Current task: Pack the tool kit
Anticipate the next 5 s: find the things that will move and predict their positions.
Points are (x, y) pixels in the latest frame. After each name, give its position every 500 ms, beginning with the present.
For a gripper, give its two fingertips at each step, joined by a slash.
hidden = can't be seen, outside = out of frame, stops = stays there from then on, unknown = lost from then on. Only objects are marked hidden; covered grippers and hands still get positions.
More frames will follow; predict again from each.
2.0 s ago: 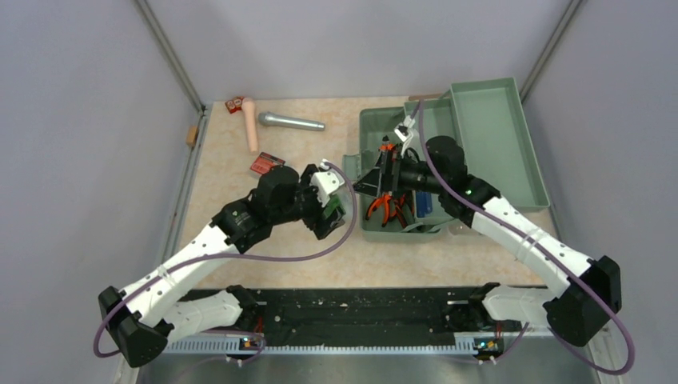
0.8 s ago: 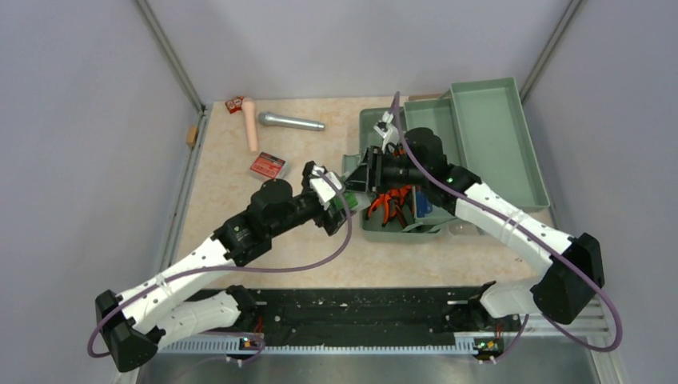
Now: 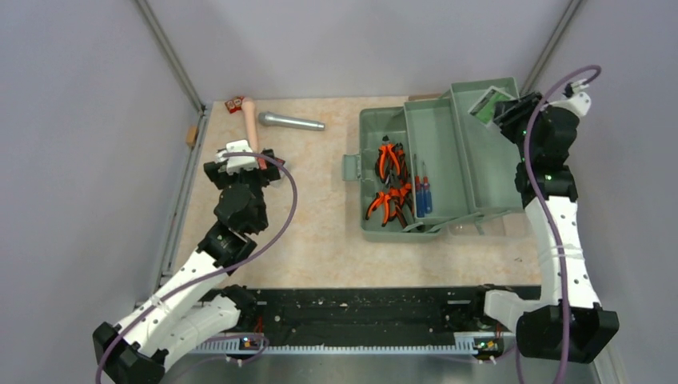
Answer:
clear case with green label: (493, 108) (501, 104) (481, 113) (484, 132) stops
robot's left gripper: (225, 158)/(262, 149) (216, 161)/(251, 150) (216, 161)/(251, 149) (217, 161)/(253, 149) (228, 160)/(263, 151) (243, 172)/(268, 156) (262, 172)/(280, 152) (257, 177)/(272, 155) (256, 172)/(273, 153) (257, 177)/(273, 158) (262, 185)/(278, 167)
robot's right gripper: (499, 103)/(510, 112) (510, 98)/(518, 108) (483, 108)/(493, 119) (489, 126)/(513, 142) (502, 133)/(534, 144) (488, 153)/(522, 160) (491, 163)/(525, 169) (494, 164)/(529, 172) stops

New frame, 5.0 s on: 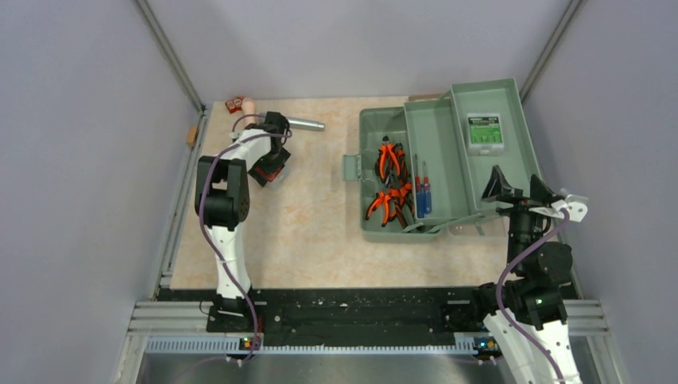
clear case with red label: (270, 170) (275, 207) (312, 201) (327, 204) (336, 209) (342, 209) (345, 202) (368, 176) (448, 148) (503, 168) (495, 171)
robot's left gripper: (262, 185)/(277, 168) (260, 212)/(286, 204) (293, 201)/(319, 211) (311, 194)/(330, 218) (327, 194)/(342, 223) (332, 193)/(345, 223) (333, 188)/(346, 219) (325, 176)/(342, 209) (267, 158)/(300, 168) (236, 160)/(269, 155) (232, 160)/(266, 154)
robot's right gripper: (497, 165)/(533, 173) (485, 165)/(521, 168) (436, 158)/(465, 149) (391, 172)/(408, 165) (345, 193)/(360, 186) (339, 205)/(348, 202) (338, 203)/(344, 202) (359, 180)/(365, 180) (452, 145)/(462, 149) (499, 166)/(509, 177) (489, 161)/(496, 173)

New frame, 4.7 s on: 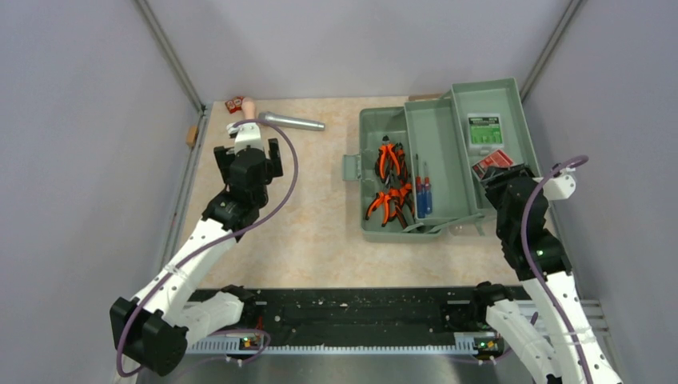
green toolbox with clear lid: (446, 162) (446, 162) (446, 162) (446, 162) (446, 162) (446, 162) (431, 168) (404, 171) (375, 173) (358, 173) (356, 173)
clear case with green label: (485, 134) (485, 134) (485, 134) (485, 134) (485, 134) (485, 134) (468, 141) (436, 142) (402, 141) (382, 140) (380, 140)
clear case with red label: (496, 171) (494, 172) (493, 174) (495, 179) (497, 179) (498, 179) (480, 188) (449, 188) (416, 184) (397, 181) (395, 181)
robot's left gripper: (233, 160)/(267, 155) (232, 160)/(266, 154) (232, 160)/(266, 154) (236, 160)/(269, 154) (292, 157)/(320, 152) (346, 194)/(363, 193) (350, 201)/(350, 201) (293, 219)/(294, 219) (281, 223)/(281, 223) (269, 221)/(271, 220) (270, 220)/(272, 220)
robot's right gripper: (492, 167)/(501, 179) (488, 159)/(495, 170) (477, 161)/(504, 184) (481, 174)/(516, 191) (463, 153)/(500, 161) (478, 120)/(516, 129) (480, 121)/(518, 130) (471, 129)/(507, 136) (449, 163)/(474, 169) (429, 189)/(443, 193) (425, 194)/(434, 196)

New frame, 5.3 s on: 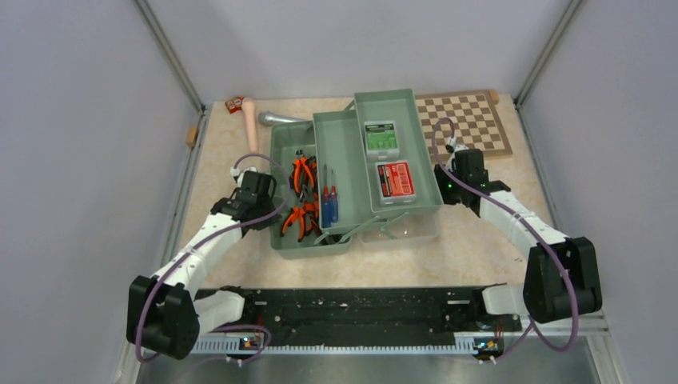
green toolbox with clear lid: (356, 173) (355, 172) (354, 171) (353, 172) (355, 170) (369, 163) (374, 161) (371, 165) (372, 164) (370, 169) (370, 173)
clear case with green label: (380, 140) (379, 139) (372, 137) (363, 136) (353, 137) (357, 138) (354, 139) (351, 145) (350, 147) (348, 156) (347, 160)
clear case with red label: (395, 181) (393, 181) (387, 179) (378, 178) (370, 178) (375, 176) (376, 176) (372, 186) (370, 188) (362, 198) (358, 201)
robot's left gripper: (271, 220)/(273, 219) (271, 220)/(273, 219) (273, 218)/(276, 217) (277, 217)/(281, 216) (282, 222)/(289, 217) (313, 221)/(320, 215) (324, 220)/(332, 212) (305, 208)/(312, 198) (317, 209)/(320, 204) stops
robot's right gripper: (425, 195)/(432, 196) (427, 196)/(428, 196) (432, 189)/(433, 189) (434, 181)/(435, 181) (431, 166)/(432, 165) (429, 138)/(430, 138) (399, 134)/(399, 134) (385, 146)/(385, 146) (373, 154)/(373, 153) (356, 169)/(356, 166) (336, 187)/(338, 169)

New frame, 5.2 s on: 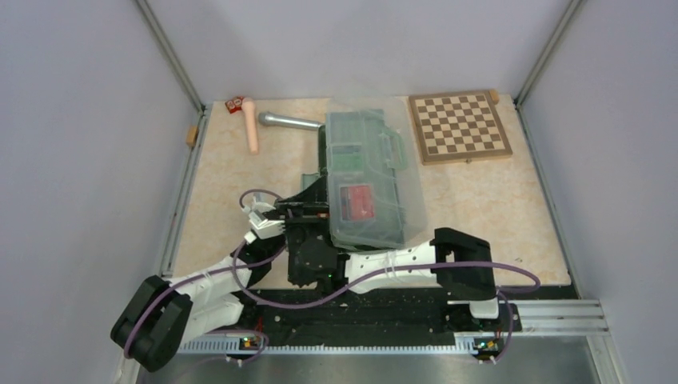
robot's left gripper: (315, 211)/(317, 205) (314, 213)/(317, 206) (287, 213)/(291, 205) (274, 196)/(277, 187) (293, 196)/(296, 186) (310, 185)/(312, 177) (316, 179)/(317, 171) (316, 179)/(318, 170) (316, 182)/(318, 168) (317, 177)/(318, 164) (314, 182)/(318, 171)
robot's right gripper: (322, 195)/(323, 175) (288, 216)/(298, 187) (352, 150)/(384, 128) (375, 148)/(401, 144) (370, 162)/(393, 160) stops

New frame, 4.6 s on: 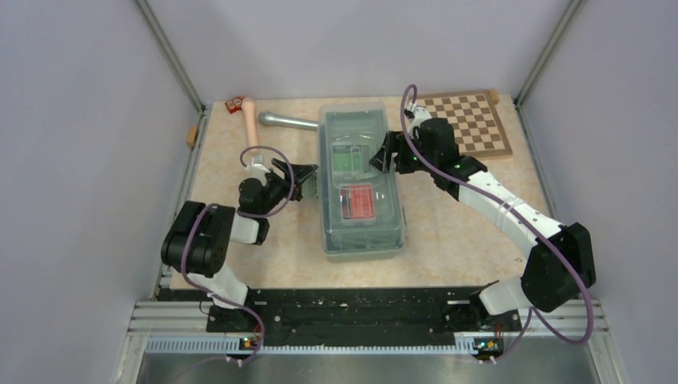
robot's left gripper: (316, 178)/(317, 165) (313, 183)/(317, 171) (313, 187)/(318, 179) (310, 180)/(318, 169) (312, 178)/(319, 169) (314, 182)/(317, 178) (314, 184)/(316, 179) (317, 187)/(320, 175) (321, 182)/(321, 171) stops

